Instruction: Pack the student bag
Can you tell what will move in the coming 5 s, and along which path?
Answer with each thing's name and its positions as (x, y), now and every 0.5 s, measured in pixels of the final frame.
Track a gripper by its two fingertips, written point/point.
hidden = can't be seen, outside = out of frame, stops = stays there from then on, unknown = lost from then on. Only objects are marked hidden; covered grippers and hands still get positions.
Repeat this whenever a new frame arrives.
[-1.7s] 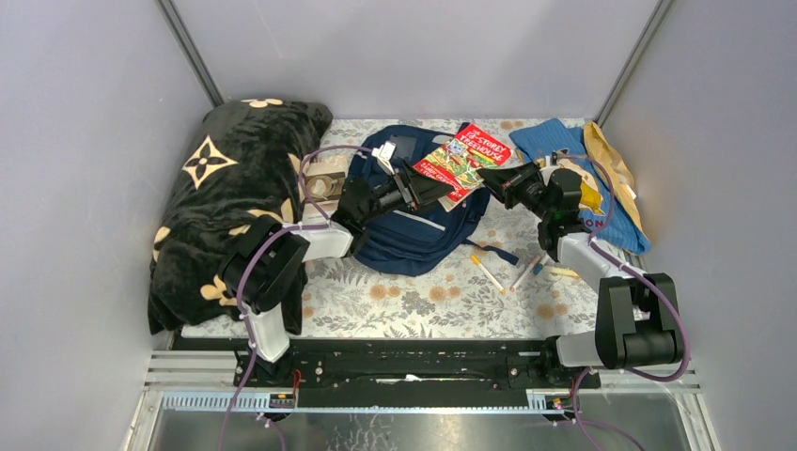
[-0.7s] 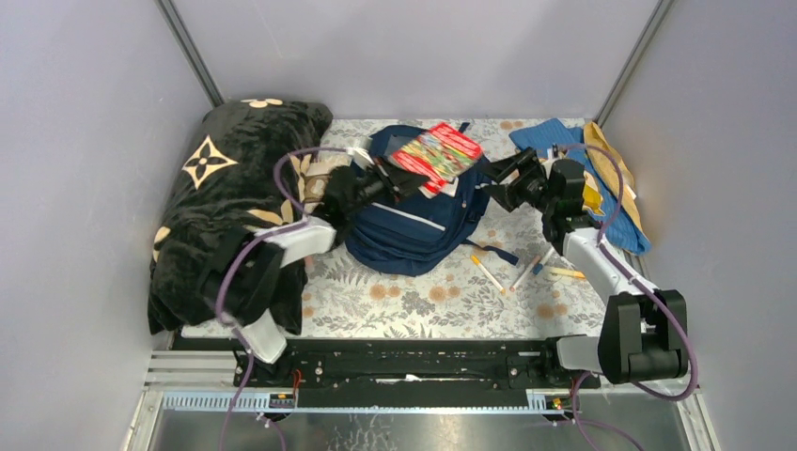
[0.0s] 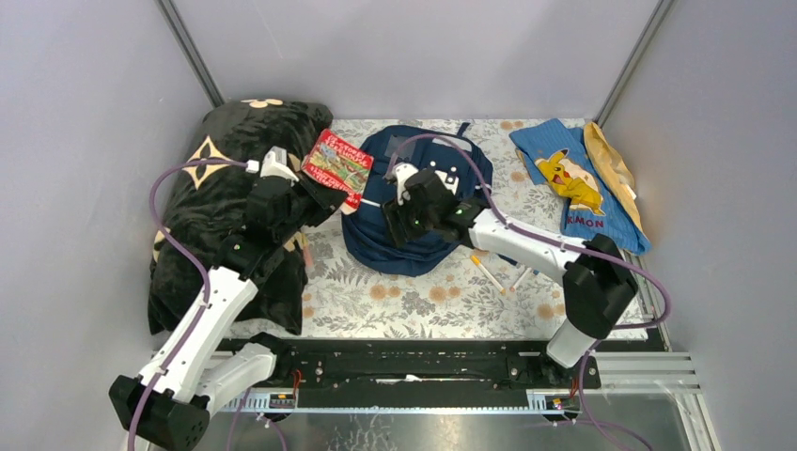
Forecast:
red paperback book: (335, 169) (323, 184) (323, 188) (332, 198) (346, 231) (361, 242) (379, 230) (398, 217) (406, 208) (414, 197) (416, 192)
robot's left gripper: (342, 193)/(344, 191) (328, 210)/(330, 208) (331, 211)/(333, 209) (332, 224)/(334, 222) (344, 259)/(346, 258) (357, 256)/(359, 254) (370, 242)/(371, 241) (393, 239)/(394, 237) (408, 223)/(409, 221) (425, 201)/(426, 199) (427, 194)/(428, 192)
robot's right gripper: (388, 235)/(407, 223) (382, 252)/(399, 238) (393, 240)/(393, 240) (403, 179)/(403, 179) (408, 156)/(408, 156) (406, 173)/(406, 173) (406, 174)/(406, 174) stops

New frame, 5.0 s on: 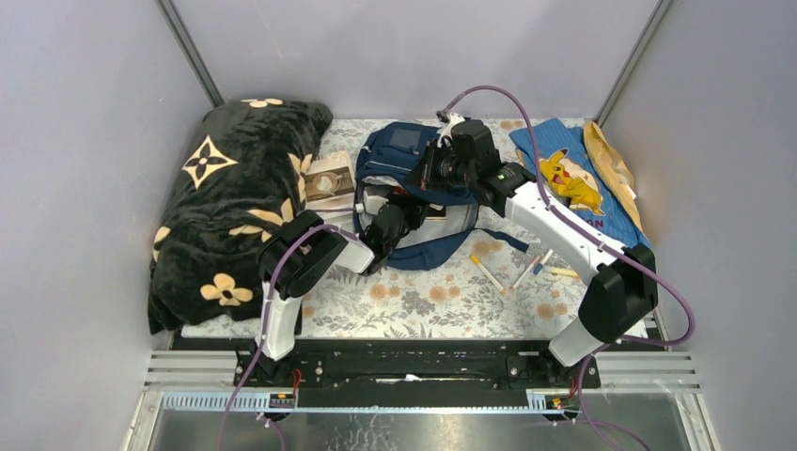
navy blue backpack: (417, 194) (416, 198) (415, 201) (415, 205) (420, 210) (439, 199) (458, 188) (464, 183) stops
robot's left gripper: (427, 195)/(428, 192) (431, 217)/(435, 192) (433, 245)/(449, 227) (402, 236)/(428, 233) (385, 218)/(414, 218) (351, 227)/(377, 212) (399, 219)/(422, 206) (386, 184)/(413, 175) (335, 195)/(367, 192) (331, 204)/(351, 206) (343, 205)/(343, 205)
robot's right gripper: (406, 180)/(406, 180) (406, 181)/(406, 181) (406, 174)/(406, 174) (402, 187)/(402, 187) (410, 196)/(413, 197) (459, 184)/(487, 194) (485, 213)/(509, 233) (490, 209)/(515, 227) (461, 203)/(489, 215) stops

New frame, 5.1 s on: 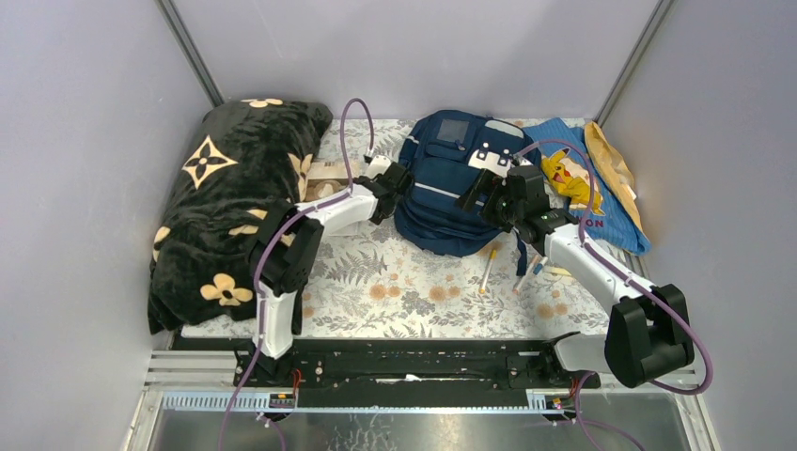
beige book with coffee cup cover: (330, 198) (347, 220) (348, 220) (348, 220) (352, 217) (354, 213) (354, 208) (354, 200) (377, 224) (385, 241) (388, 242)
robot's left gripper: (352, 207)/(352, 207) (358, 224)/(385, 222) (293, 211)/(324, 193) (306, 236)/(336, 221) (319, 245)/(347, 230) (323, 251)/(351, 236) (324, 251)/(351, 235) (315, 214)/(343, 197) (322, 224)/(350, 208) (348, 251)/(373, 236) (359, 249)/(383, 234)
robot's right gripper: (456, 203)/(483, 216) (440, 209)/(467, 220) (356, 228)/(383, 229) (356, 240)/(371, 244) (361, 247)/(375, 252) (358, 243)/(367, 247) (366, 232)/(366, 232) (369, 218)/(369, 218) (394, 238)/(394, 238) (411, 269)/(437, 273) (395, 259)/(415, 268)

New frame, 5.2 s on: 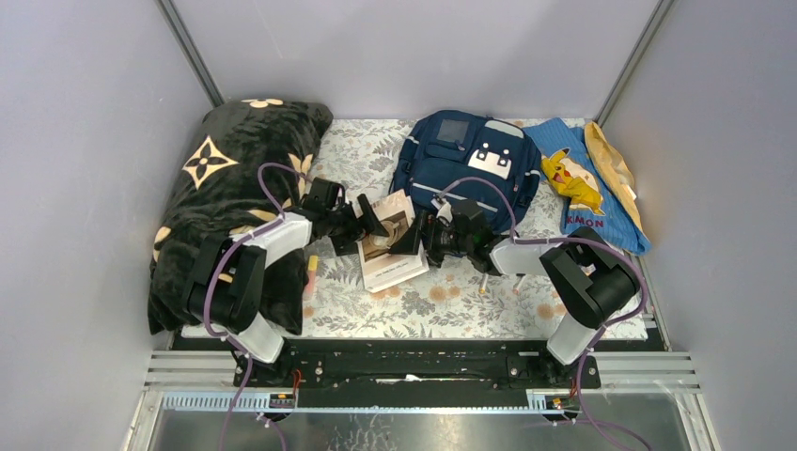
beige book with coffee cup cover: (390, 242) (441, 213) (502, 194) (558, 197) (578, 195) (569, 194) (547, 194) (498, 214) (462, 234) (450, 210) (440, 187)
robot's left gripper: (364, 248)/(388, 233) (376, 219)/(400, 206) (397, 167)/(428, 169) (424, 198)/(445, 223) (441, 217)/(452, 242) (449, 214)/(449, 214) (441, 173)/(441, 173) (452, 148)/(452, 148) (454, 132)/(454, 132) (451, 143)/(451, 143) (451, 144)/(451, 144)
robot's right gripper: (390, 251)/(405, 260) (404, 241)/(410, 245) (490, 215)/(498, 221) (535, 217)/(546, 225) (554, 219)/(564, 228) (552, 218)/(562, 227) (528, 218)/(539, 224) (476, 240)/(483, 242) (461, 256)/(466, 261) (447, 214)/(448, 222) (443, 189)/(444, 198)

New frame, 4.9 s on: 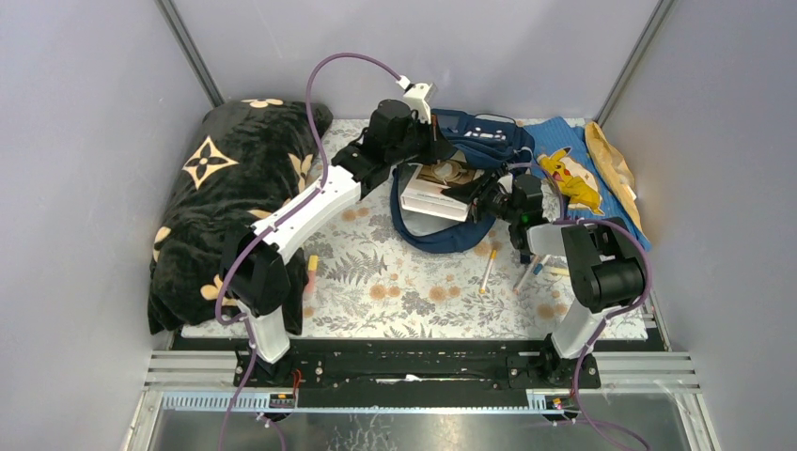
navy blue backpack: (458, 179) (452, 174) (448, 179) (448, 186) (448, 186) (442, 183) (437, 181) (436, 183) stops
beige book with coffee cup cover: (441, 189) (440, 177) (440, 181) (438, 188) (437, 188) (433, 192) (432, 196) (436, 198) (438, 206) (438, 202) (436, 193)
robot's left gripper: (451, 144)/(451, 144) (450, 148)/(450, 148) (448, 150)/(448, 150) (451, 152)/(451, 152) (451, 153)/(451, 153) (439, 151)/(439, 151) (437, 153)/(437, 153) (437, 157)/(437, 157) stops
robot's right gripper: (443, 191)/(444, 200) (439, 166)/(441, 175) (442, 173)/(455, 196) (444, 189)/(453, 210) (437, 198)/(440, 208) (437, 199)/(441, 207) (443, 221)/(449, 227) (442, 196)/(459, 212) (451, 206)/(474, 216) (443, 227)/(465, 231) (428, 238)/(449, 245)

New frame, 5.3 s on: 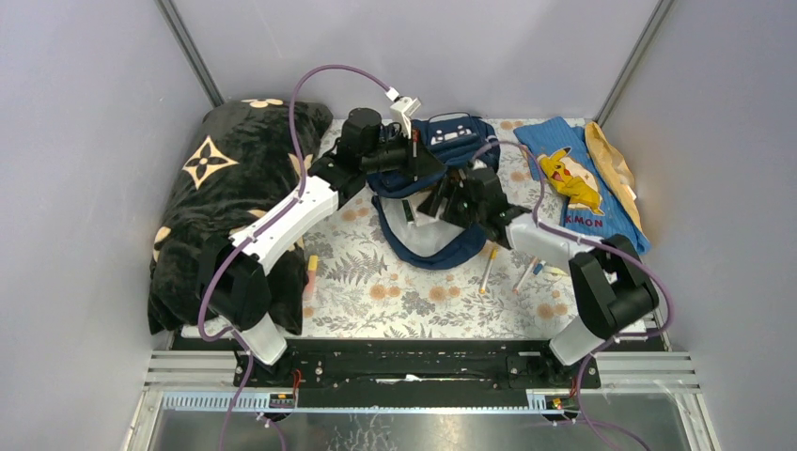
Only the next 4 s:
pink and yellow highlighter: (311, 274) (311, 274) (311, 274) (311, 274) (311, 274) (311, 274) (317, 275) (330, 277) (372, 284)
robot's left gripper: (444, 164)/(444, 164) (439, 157)/(440, 158) (418, 139)/(447, 149) (367, 179)/(399, 181) (391, 199)/(421, 213) (318, 255)/(349, 254) (298, 270)/(325, 261) (314, 271)/(325, 267) (361, 280)/(368, 278)
robot's right gripper: (418, 208)/(440, 215) (408, 192)/(432, 198) (449, 232)/(478, 237) (474, 231)/(502, 238) (490, 234)/(508, 243) (490, 252)/(510, 261) (483, 254)/(503, 264) stops

